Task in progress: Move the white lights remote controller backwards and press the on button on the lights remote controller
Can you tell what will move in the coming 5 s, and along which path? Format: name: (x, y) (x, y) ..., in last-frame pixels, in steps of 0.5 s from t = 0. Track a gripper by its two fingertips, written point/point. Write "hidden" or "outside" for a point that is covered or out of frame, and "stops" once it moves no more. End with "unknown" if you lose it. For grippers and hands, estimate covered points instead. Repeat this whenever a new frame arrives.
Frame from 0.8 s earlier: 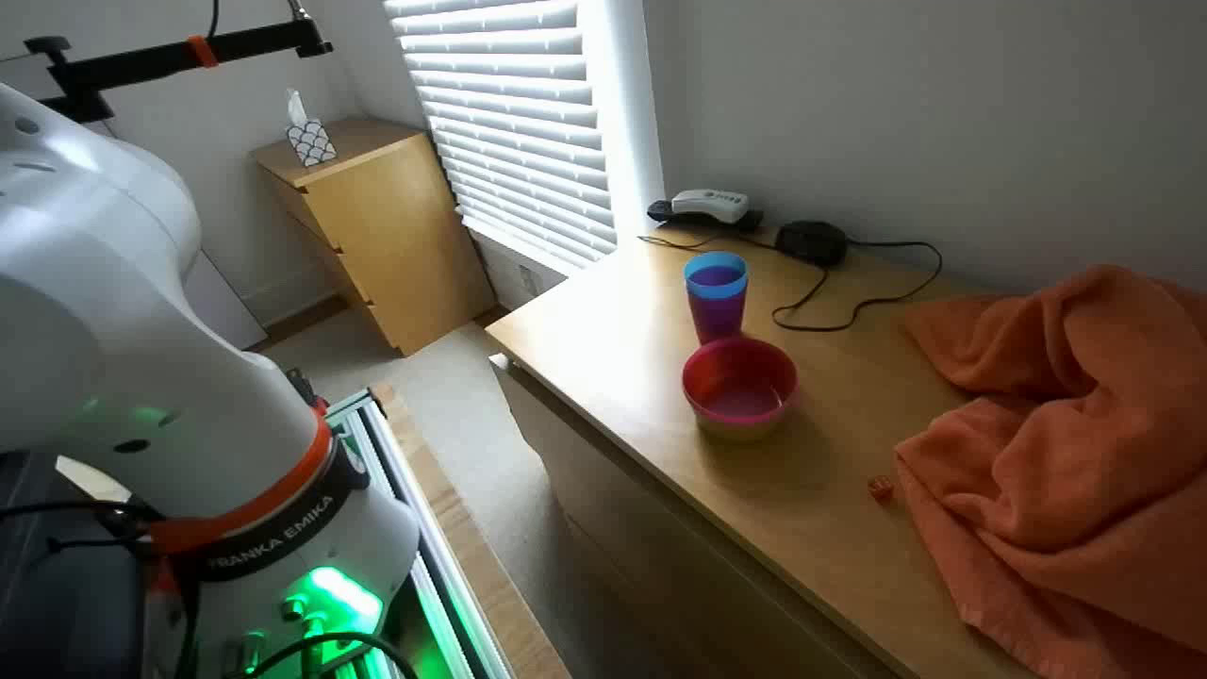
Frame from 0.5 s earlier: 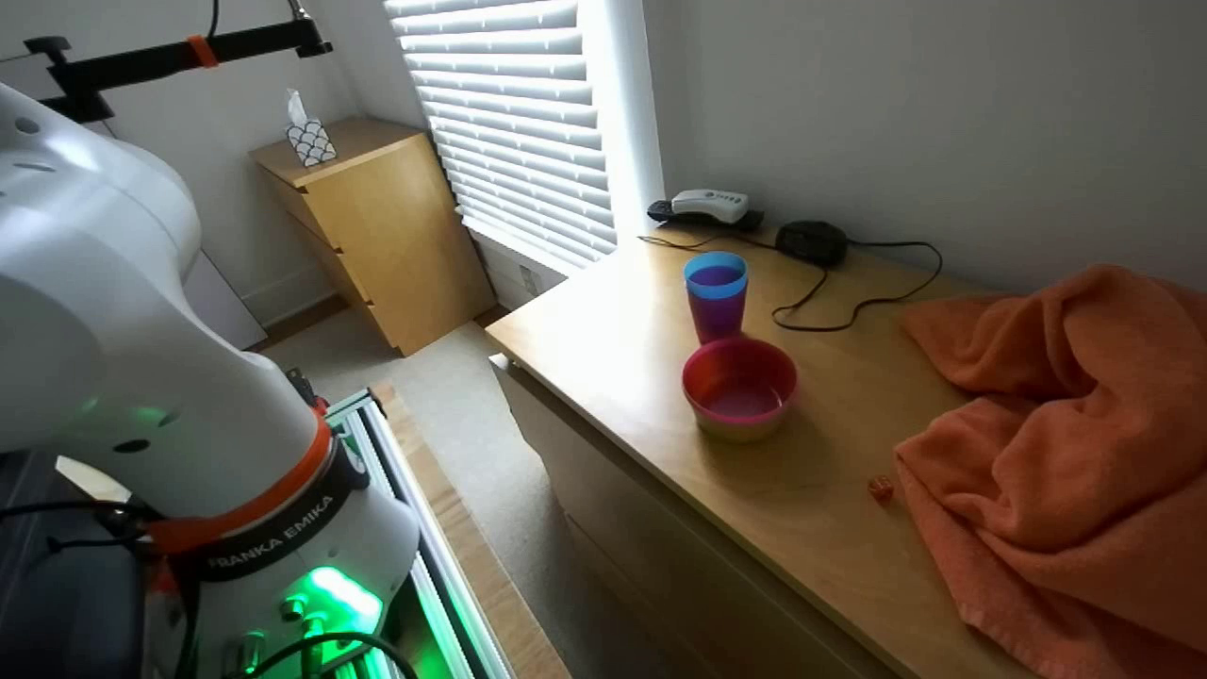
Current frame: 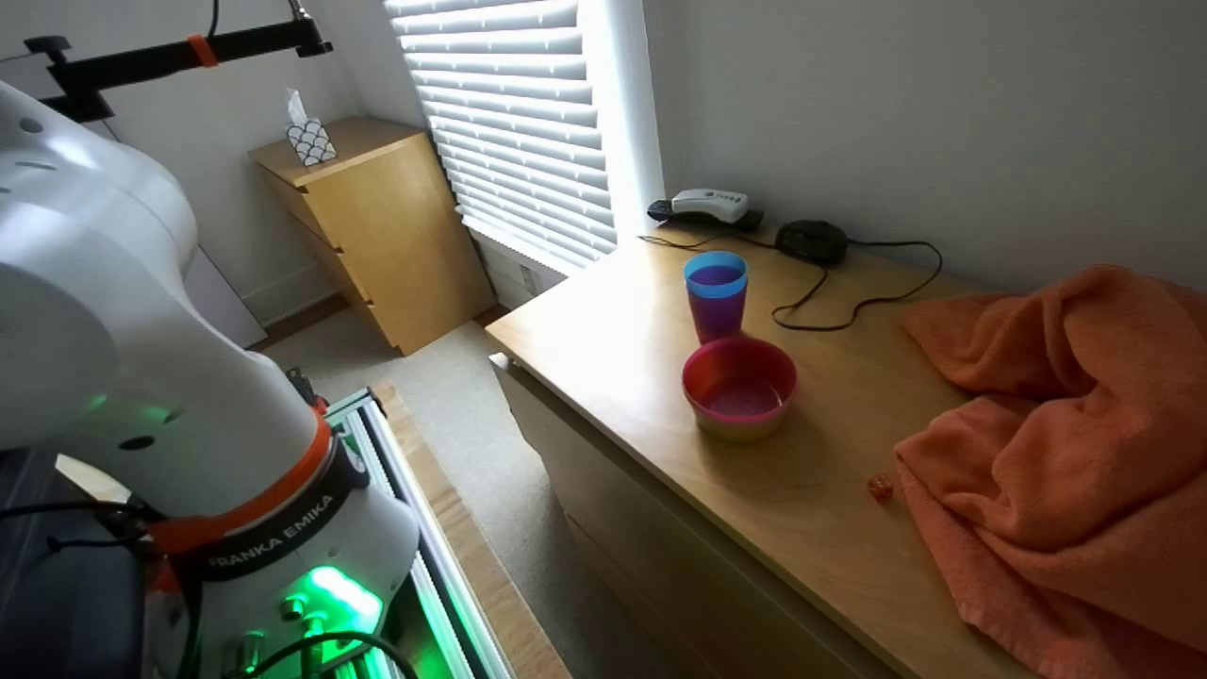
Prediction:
white remote controller: (709, 204) (709, 204) (709, 204) (709, 204) (709, 204) (709, 204) (709, 204) (709, 204) (711, 204) (703, 196) (682, 207)
gripper: outside (735, 49)/(686, 47) (725, 113)/(703, 95) (725, 102)/(703, 84) (706, 134)/(697, 113) (715, 165)/(716, 139) (706, 196)/(711, 166) (708, 205)/(717, 175) (710, 213)/(719, 188) (709, 210)/(715, 193) (679, 204)/(688, 188)

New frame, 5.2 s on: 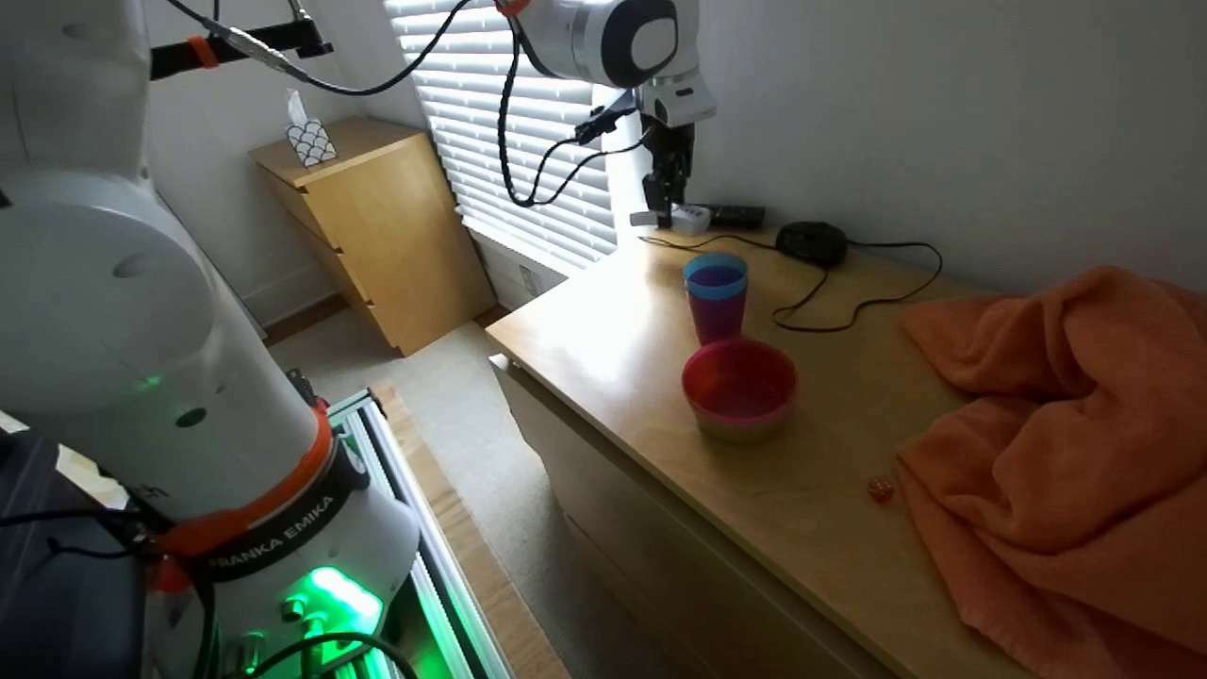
white remote controller: (671, 219) (666, 272) (667, 283) stops
gripper: (666, 227)/(677, 211) (666, 281)/(677, 259) (663, 278)/(673, 245) (650, 263)/(659, 227) (646, 262)/(650, 249) (653, 263)/(653, 262) (648, 265)/(648, 264) (659, 270)/(659, 269) (669, 273)/(669, 273) stops

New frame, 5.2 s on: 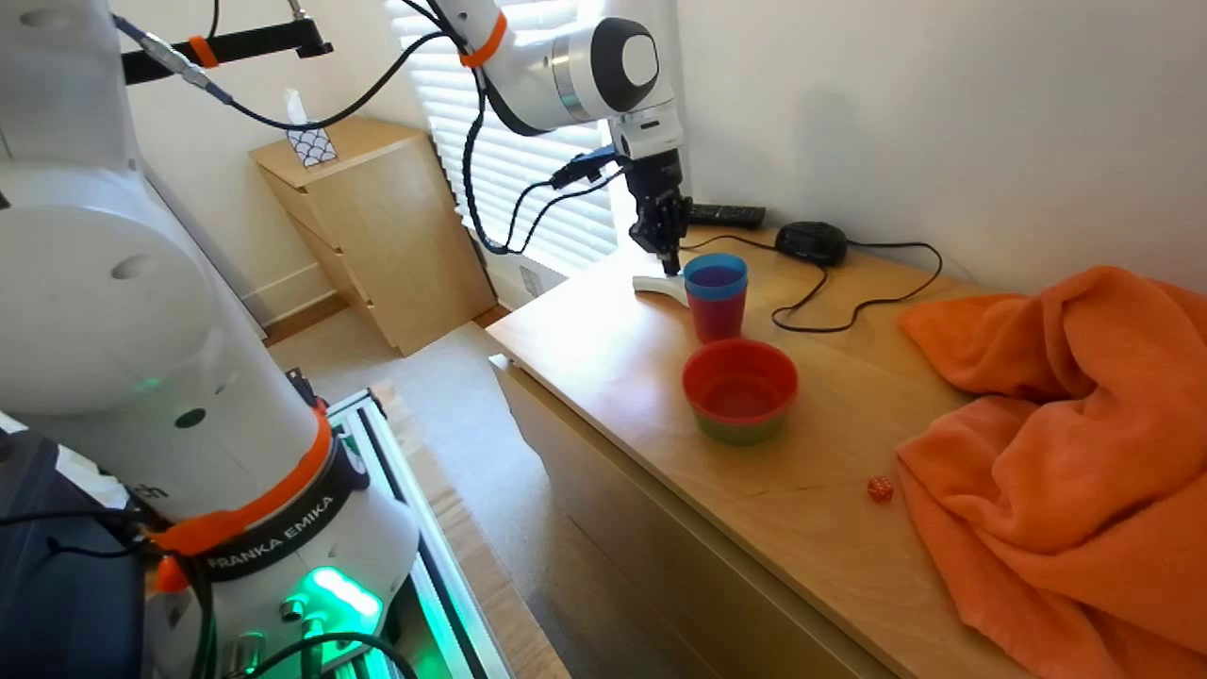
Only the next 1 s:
gripper: (673, 272)/(673, 272) (667, 237)/(667, 237) (626, 214)/(630, 196)

